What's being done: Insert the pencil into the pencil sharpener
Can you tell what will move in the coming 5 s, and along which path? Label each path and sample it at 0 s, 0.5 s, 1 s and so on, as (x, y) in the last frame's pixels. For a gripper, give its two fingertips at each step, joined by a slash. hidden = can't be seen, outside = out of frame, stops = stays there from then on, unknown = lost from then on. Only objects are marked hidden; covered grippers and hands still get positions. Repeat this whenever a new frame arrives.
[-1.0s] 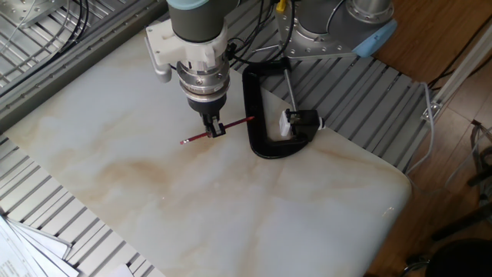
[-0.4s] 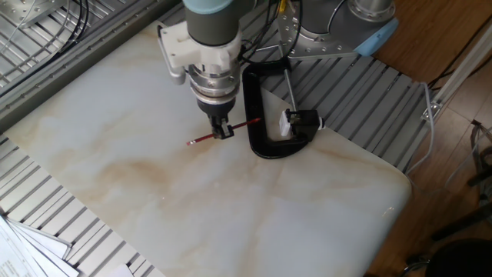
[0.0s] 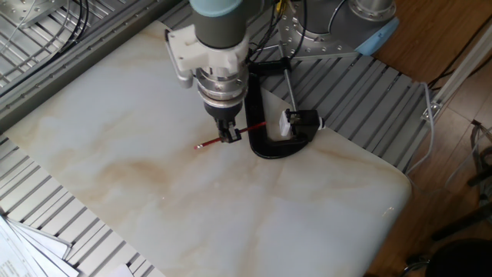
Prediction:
red pencil: (231, 135) (239, 138) (243, 138) (244, 138) (245, 137) (246, 137) (247, 136) (248, 135) (250, 135) stops
gripper: (225, 137)/(225, 137) (234, 141)/(234, 141) (238, 141)/(238, 141) (239, 140)/(239, 139) (240, 140)/(240, 140) (241, 140)/(240, 140) (242, 140)/(241, 140) (243, 139)/(243, 139) (246, 137)/(246, 136) (249, 137)/(249, 137) (250, 137)/(250, 137)

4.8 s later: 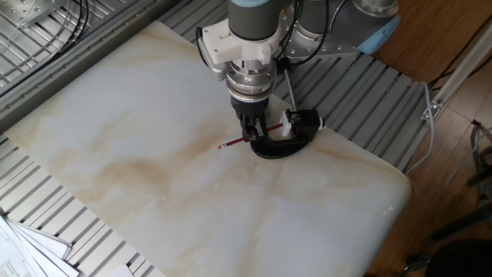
gripper: (250, 137)/(250, 137) (250, 138)/(249, 136) (249, 140)/(247, 136) (252, 143)/(248, 135) (254, 144)/(244, 131) (256, 147)/(244, 131) (257, 147)/(244, 132) (245, 139)/(241, 134) (235, 136)/(234, 136) (227, 131)/(227, 130) (215, 120)/(214, 119)

